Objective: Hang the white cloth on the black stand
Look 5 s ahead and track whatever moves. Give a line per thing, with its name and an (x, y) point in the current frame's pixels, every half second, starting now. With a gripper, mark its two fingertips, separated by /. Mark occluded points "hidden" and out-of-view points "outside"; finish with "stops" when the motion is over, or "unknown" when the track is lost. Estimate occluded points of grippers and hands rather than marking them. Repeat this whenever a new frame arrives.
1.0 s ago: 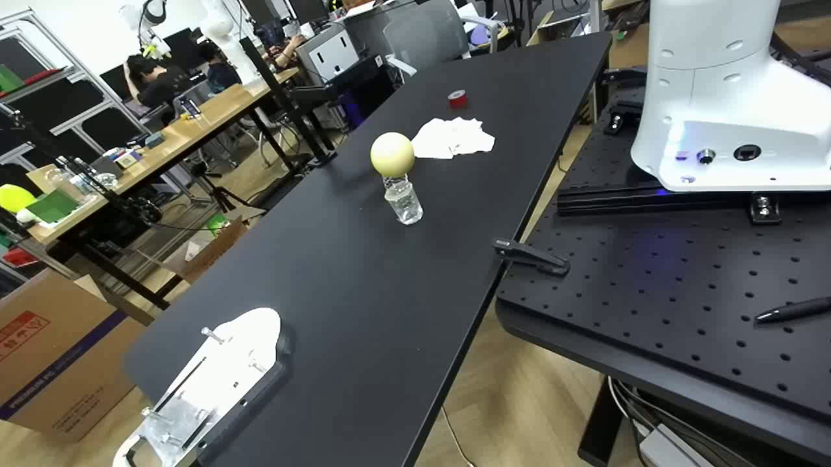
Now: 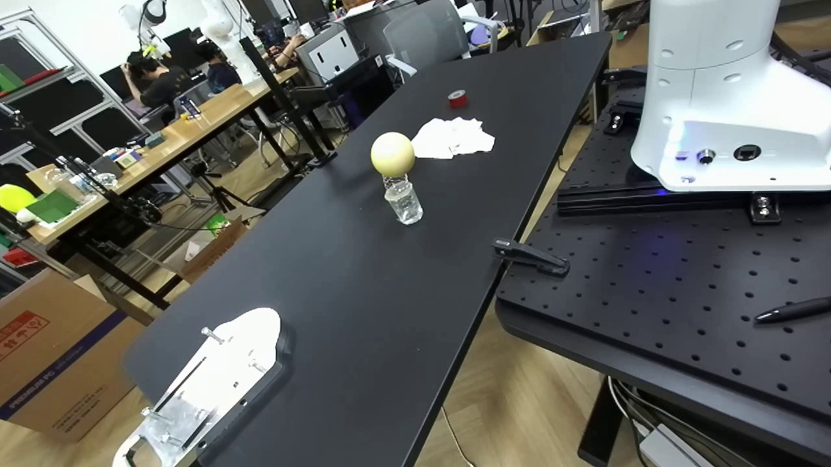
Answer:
white cloth: (453, 137) (453, 137) (453, 137) (453, 137) (453, 137) (453, 137) (453, 137) (453, 137) (453, 137) (446, 135) (414, 112)
black robot gripper: outside outside outside (390, 42)/(403, 19) (407, 58)/(416, 36) (429, 93)/(433, 71) (436, 120)/(437, 99) (441, 132)/(441, 115) (441, 130)/(441, 122) (429, 120)/(431, 116) (394, 81)/(396, 77)

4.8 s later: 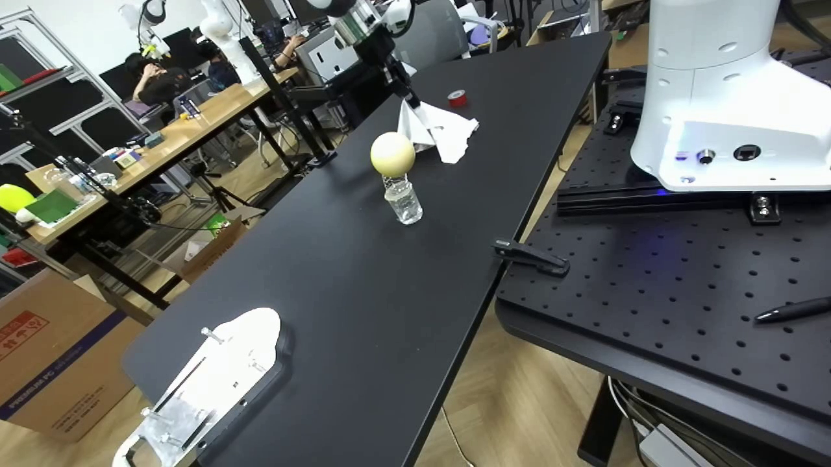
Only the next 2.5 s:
white cloth: (435, 130) (384, 85) (359, 82) (335, 82) (320, 86) (328, 100)
black robot gripper: (414, 106)/(417, 102) (363, 42)/(366, 38) (336, 39)/(339, 35) (311, 40)/(314, 37) (291, 43)/(297, 37) (288, 46)/(302, 33)

